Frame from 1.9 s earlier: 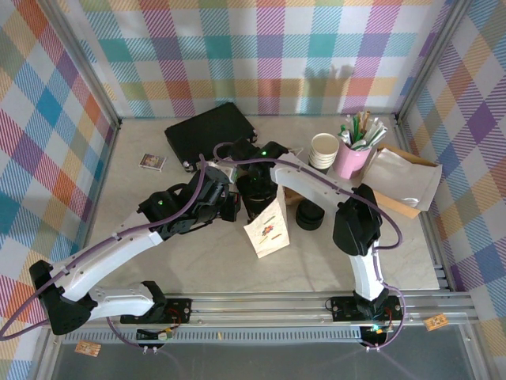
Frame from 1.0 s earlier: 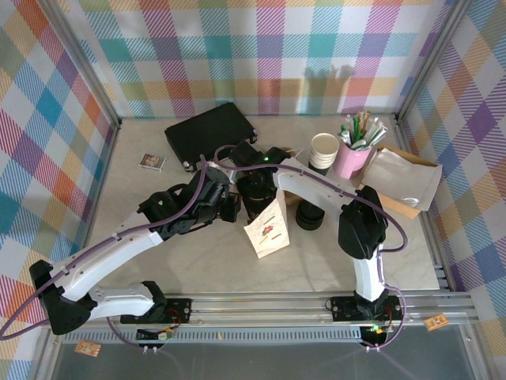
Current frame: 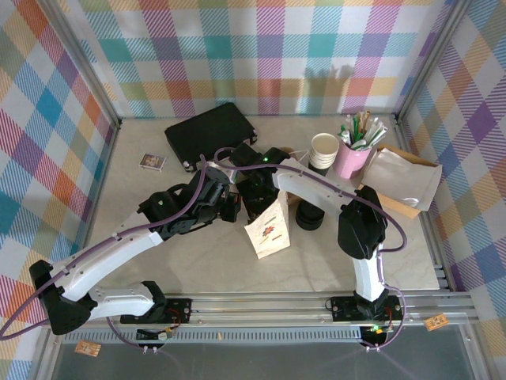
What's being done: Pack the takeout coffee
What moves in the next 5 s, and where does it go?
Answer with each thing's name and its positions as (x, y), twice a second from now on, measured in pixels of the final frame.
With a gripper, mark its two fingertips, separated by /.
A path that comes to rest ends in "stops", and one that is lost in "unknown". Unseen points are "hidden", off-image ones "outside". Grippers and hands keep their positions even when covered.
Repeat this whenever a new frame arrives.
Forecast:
robot's left gripper: (238, 201)/(238, 201) (238, 201)/(238, 201) (233, 201)/(234, 201) (232, 200)/(232, 200) (227, 200)/(228, 200) stops

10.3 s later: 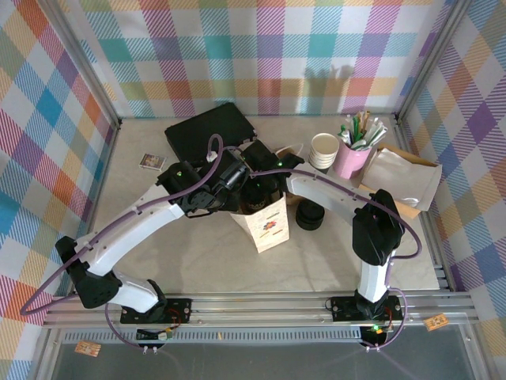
black lidded coffee cup: (256, 197) (256, 198) (257, 198) (257, 198) (257, 195) (256, 192) (256, 189) (257, 185) (257, 182) stops
robot's right gripper: (245, 193)/(264, 184) (246, 195)/(265, 187) (247, 196)/(264, 187) (247, 197)/(267, 186) (245, 194)/(270, 181) (245, 189)/(271, 178) (247, 185)/(275, 179) (244, 182)/(272, 178) (246, 178)/(274, 176) (248, 179)/(276, 174) (246, 174)/(273, 168)

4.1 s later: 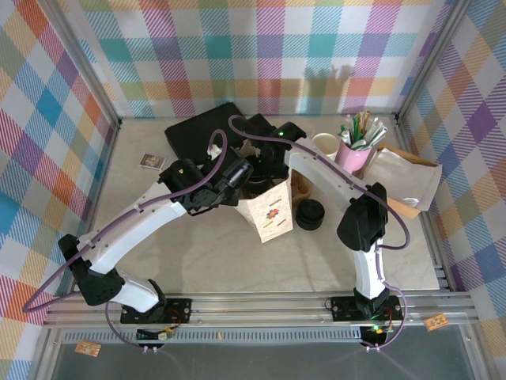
robot's right gripper: (246, 178)/(275, 175) (247, 178)/(275, 173) (245, 172)/(273, 167) (242, 170)/(270, 165) (241, 171)/(267, 165) (245, 173)/(262, 168) (246, 175)/(262, 170) (239, 173)/(265, 165) (237, 170)/(262, 163) (241, 170)/(260, 165) (243, 173)/(259, 167)

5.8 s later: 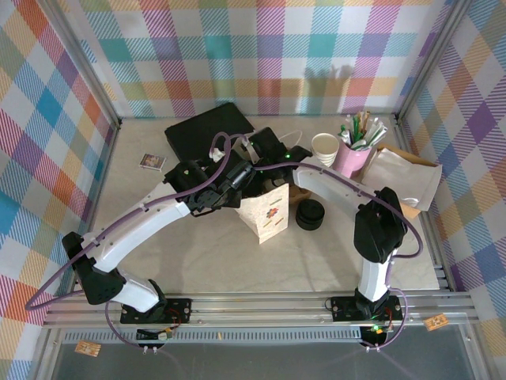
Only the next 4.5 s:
robot's left gripper: (226, 192)/(226, 192) (224, 191)/(225, 191) (224, 191)/(224, 191) (223, 191)/(224, 191) (223, 190)/(224, 190) (224, 189)/(224, 189) (224, 189)/(224, 189) (220, 187)/(227, 189) (221, 181)/(235, 183) (236, 171)/(254, 176)
robot's right gripper: (246, 174)/(260, 167) (247, 173)/(261, 166) (245, 176)/(265, 166) (245, 169)/(268, 160) (247, 171)/(267, 164) (244, 178)/(267, 169) (242, 179)/(267, 168) (241, 175)/(267, 163) (241, 167)/(260, 159) (239, 157)/(258, 149)

